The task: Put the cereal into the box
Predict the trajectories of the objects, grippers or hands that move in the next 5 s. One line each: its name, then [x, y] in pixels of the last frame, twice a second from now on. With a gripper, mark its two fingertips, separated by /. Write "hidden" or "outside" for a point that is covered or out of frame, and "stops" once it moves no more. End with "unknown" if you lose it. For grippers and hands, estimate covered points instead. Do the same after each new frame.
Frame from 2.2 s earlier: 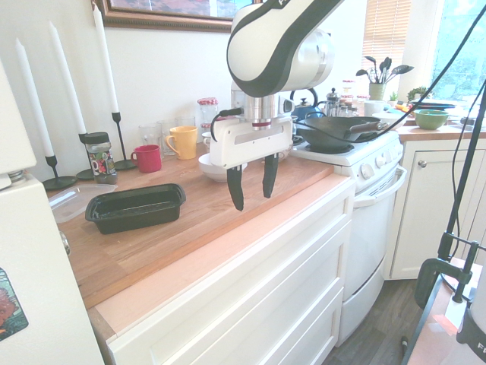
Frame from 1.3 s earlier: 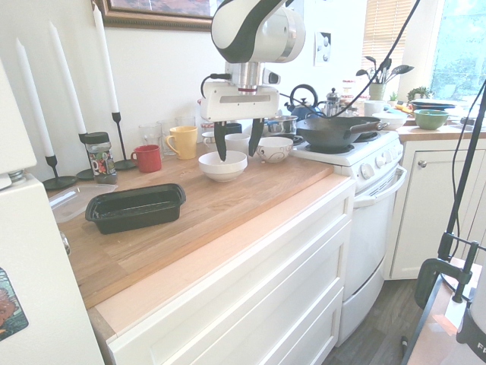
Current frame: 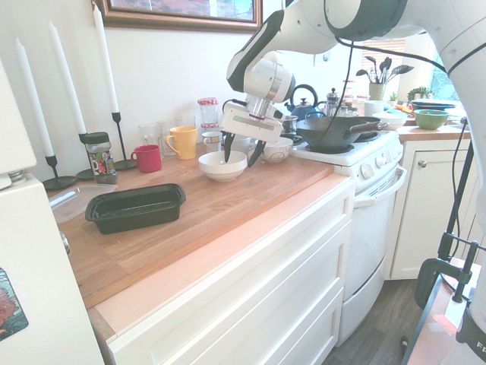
white bowl: [223, 166] [222, 166] [219, 166] [215, 167] [209, 167] [208, 164] [208, 155] [202, 136] [181, 141] [159, 146] [157, 160]
gripper: [250, 165]/[227, 160] [238, 170]/[216, 164] [237, 171]/[216, 165] [230, 172]/[219, 169] [225, 170]/[219, 169] [225, 163]/[220, 162] [228, 154]/[224, 153] [224, 127]/[220, 127] [203, 121]/[199, 121] [183, 135]/[178, 135] [177, 146]/[172, 147]

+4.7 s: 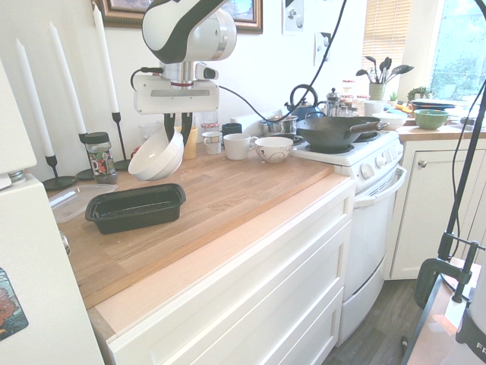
white bowl: [157, 155] [156, 163] [156, 163] [158, 165] [150, 167] [147, 166] [146, 164] [146, 162] [147, 161] [148, 159] [152, 147]
cereal: hidden [153, 174] [152, 177] [153, 182] [145, 190] [141, 196] [140, 202] [139, 207] stops
gripper: [180, 144]/[175, 144] [176, 146]/[171, 147] [172, 142]/[167, 144] [169, 140]/[165, 143] [156, 139]/[152, 144] [156, 137]/[153, 141] [152, 135]/[149, 140] [147, 130]/[145, 136] [147, 123]/[145, 129] [147, 123]/[145, 128] [151, 116]/[147, 120]

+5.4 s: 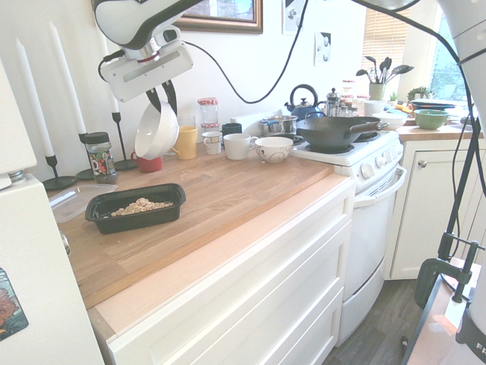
white bowl: [157, 131] [189, 143] [203, 152] [213, 160] [217, 167] stops
gripper: [175, 111]/[170, 113] [204, 135]/[199, 135] [227, 150]/[223, 149] [231, 160]/[227, 158] [236, 170]/[232, 169] [236, 171]/[232, 170] [238, 169]/[228, 165] [236, 172]/[218, 165] [237, 171]/[215, 163] [238, 170]/[216, 162] [238, 167]/[216, 160]

